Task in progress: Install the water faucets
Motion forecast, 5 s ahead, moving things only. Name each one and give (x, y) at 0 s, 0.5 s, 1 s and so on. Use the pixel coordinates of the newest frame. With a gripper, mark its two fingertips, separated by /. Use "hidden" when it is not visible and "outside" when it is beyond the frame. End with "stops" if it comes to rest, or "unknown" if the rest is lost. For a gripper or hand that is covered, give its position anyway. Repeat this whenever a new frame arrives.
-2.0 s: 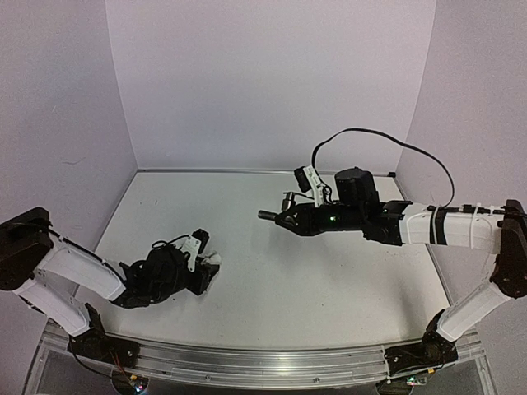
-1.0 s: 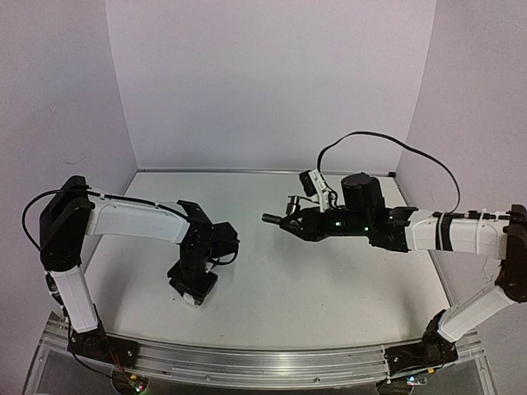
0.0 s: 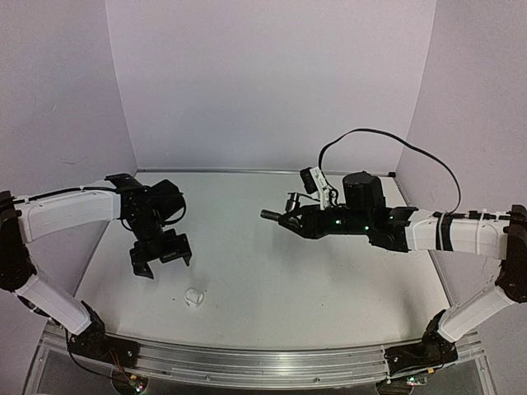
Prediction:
white plastic pipe elbow fitting: (194, 297) (194, 297) (194, 297) (194, 297) (194, 296) (202, 270) (221, 198) (213, 204) (206, 210) stops
metal faucet with lever handle: (290, 212) (292, 213) (295, 210) (297, 210) (297, 210) (295, 209) (290, 205) (273, 204) (256, 203) (250, 204) (248, 205)
robot's left gripper: (154, 278)/(188, 265) (167, 307)/(185, 276) (188, 307)/(203, 279) (193, 306)/(205, 282) (193, 306)/(202, 289) (195, 296)/(200, 286) (220, 202)/(225, 201) (215, 216)/(212, 223) (210, 214)/(203, 220) stops
robot's right gripper: (280, 220)/(284, 220) (283, 222)/(286, 221) (284, 218)/(288, 217) (286, 218)/(290, 217) (287, 219)/(291, 218) (287, 219)/(291, 218) (282, 213)/(285, 208) (266, 201)/(266, 193) (252, 215)/(252, 207) (247, 216)/(248, 207) (246, 215)/(247, 207)

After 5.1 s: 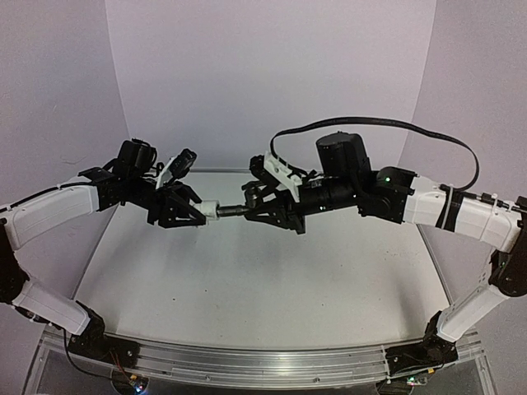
white plastic pipe elbow fitting: (205, 211) (205, 209) (202, 208) (199, 207) (197, 206) (190, 204) (187, 203) (181, 203) (181, 207) (184, 213) (182, 214)
metal faucet with lever handle: (248, 205) (249, 208) (248, 208) (244, 206) (241, 204) (234, 199) (229, 196) (225, 193) (224, 195) (226, 198) (222, 200)
robot's left gripper: (212, 214)/(205, 220) (211, 213)/(204, 214) (207, 213)/(200, 211) (206, 213)/(199, 212) (203, 211)/(195, 211) (198, 207)/(189, 209) (193, 207)/(185, 212) (189, 205)/(183, 214) (187, 208)/(184, 220) (190, 213)/(190, 226) (186, 212)/(188, 227)
robot's right gripper: (246, 215)/(247, 207) (250, 213)/(250, 203) (246, 211)/(245, 201) (243, 208)/(243, 197) (237, 209)/(238, 198) (230, 206)/(231, 194) (224, 208)/(225, 198) (219, 208)/(220, 199) (217, 211)/(217, 204) (219, 213)/(220, 210) (216, 211)/(217, 212)

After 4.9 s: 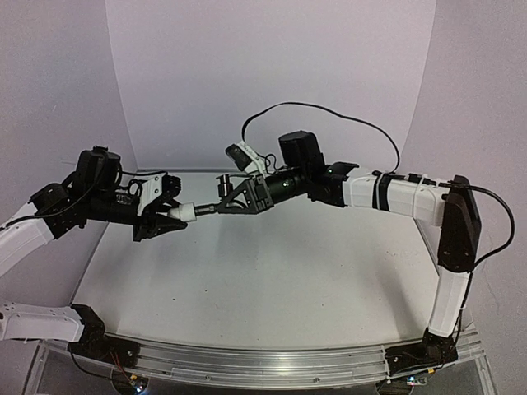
white plastic pipe elbow fitting: (182, 213) (183, 217) (186, 221) (195, 220) (196, 216) (200, 219) (203, 226) (203, 227) (200, 220) (195, 215) (190, 218)
metal faucet with lever handle: (223, 198) (222, 204) (224, 208) (230, 208) (228, 200) (237, 204) (242, 214) (242, 216) (241, 215) (236, 212) (231, 212)
robot's left gripper: (187, 211)/(188, 226) (185, 212)/(187, 226) (188, 215)/(190, 228) (195, 214)/(200, 227) (192, 210)/(198, 221) (200, 219)/(202, 228) (204, 231)/(203, 238) (206, 231)/(204, 239) (203, 227)/(203, 236) (193, 211)/(197, 223) (189, 215)/(192, 228)
robot's right gripper: (216, 211)/(217, 211) (214, 212)/(215, 216) (217, 212)/(219, 219) (220, 199)/(227, 231) (261, 182)/(264, 211) (285, 196)/(288, 169) (262, 209)/(259, 180) (248, 223)/(244, 203) (241, 215)/(240, 211) (231, 204)/(233, 208) (248, 173)/(257, 201)

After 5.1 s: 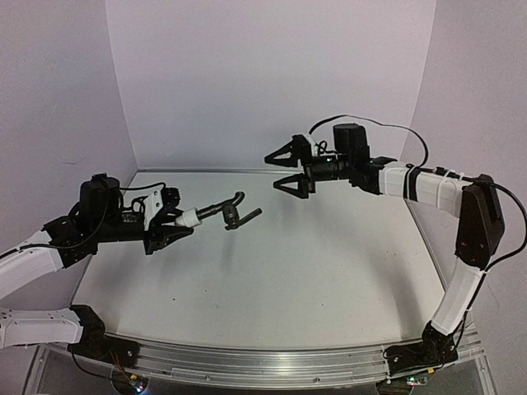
white plastic pipe elbow fitting: (189, 219) (192, 236) (198, 235) (199, 236) (197, 233) (190, 223) (190, 222) (199, 234) (201, 235) (199, 235) (195, 225)
metal faucet with lever handle: (230, 212) (234, 229) (239, 230) (240, 230) (234, 220) (225, 205) (226, 201) (236, 218) (239, 221) (240, 229) (236, 227)
robot's left gripper: (188, 216)/(192, 229) (194, 237)/(195, 249) (201, 238)/(201, 249) (202, 238)/(202, 249) (196, 230)/(198, 243) (189, 220)/(193, 233) (189, 222)/(192, 233) (200, 237)/(201, 246) (201, 239)/(201, 247) (199, 238)/(200, 247) (194, 225)/(196, 236)
robot's right gripper: (265, 161)/(273, 186) (293, 211)/(293, 177) (262, 240)/(252, 206) (246, 244)/(238, 220) (233, 221)/(232, 214) (227, 199)/(233, 218) (271, 202)/(278, 215) (264, 233)/(264, 190) (244, 243)/(238, 213) (237, 231)/(236, 224) (231, 219)/(232, 220)

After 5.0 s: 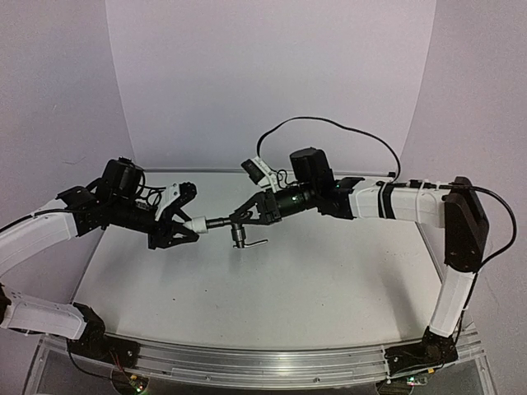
white plastic pipe elbow fitting: (195, 225) (193, 220) (196, 230) (197, 233) (195, 235) (194, 228) (193, 221) (194, 221) (201, 234) (203, 237) (201, 224)
metal faucet with lever handle: (236, 227) (234, 221) (240, 230) (240, 234) (236, 235) (232, 220) (229, 206) (230, 203) (240, 220) (243, 230) (240, 222)
robot's left gripper: (195, 226)/(197, 236) (192, 219)/(195, 230) (197, 232)/(197, 242) (199, 235)/(198, 245) (196, 235)/(196, 246) (196, 221)/(198, 232) (192, 217)/(194, 228) (193, 220)/(195, 231) (204, 238)/(203, 246) (206, 243)/(203, 251) (203, 226)/(204, 236)
robot's right gripper: (231, 220)/(233, 220) (249, 189)/(256, 204) (277, 223)/(278, 184) (251, 242)/(243, 209) (239, 237)/(238, 230) (240, 214)/(240, 217) (272, 179)/(278, 204) (270, 188)/(283, 173) (255, 250)/(250, 203) (240, 239)/(238, 217) (237, 234)/(239, 223)

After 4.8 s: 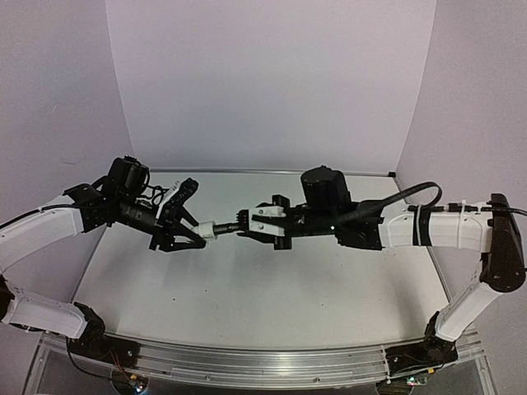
white plastic pipe elbow fitting: (203, 231) (195, 208) (193, 214) (196, 228) (198, 233) (193, 227) (190, 216) (192, 218) (200, 231) (200, 230) (195, 220)
metal faucet with lever handle: (242, 228) (235, 210) (233, 212) (237, 227) (238, 231) (231, 217) (225, 202) (230, 204) (240, 223) (242, 231) (235, 223)
robot's left gripper: (205, 233)/(204, 242) (192, 208)/(197, 218) (184, 209)/(190, 218) (197, 229)/(198, 240) (201, 237)/(200, 246) (194, 230)/(196, 240) (188, 215)/(192, 226) (194, 220)/(196, 231) (204, 237)/(202, 245) (203, 232)/(202, 241) (195, 217)/(198, 228)
robot's right gripper: (239, 233)/(239, 221) (225, 217)/(228, 217) (249, 191)/(259, 186) (270, 234)/(270, 195) (244, 245)/(241, 221) (232, 225)/(233, 223) (251, 204)/(257, 221) (268, 196)/(278, 181) (253, 243)/(249, 203) (241, 235)/(241, 227) (237, 209)/(239, 216)

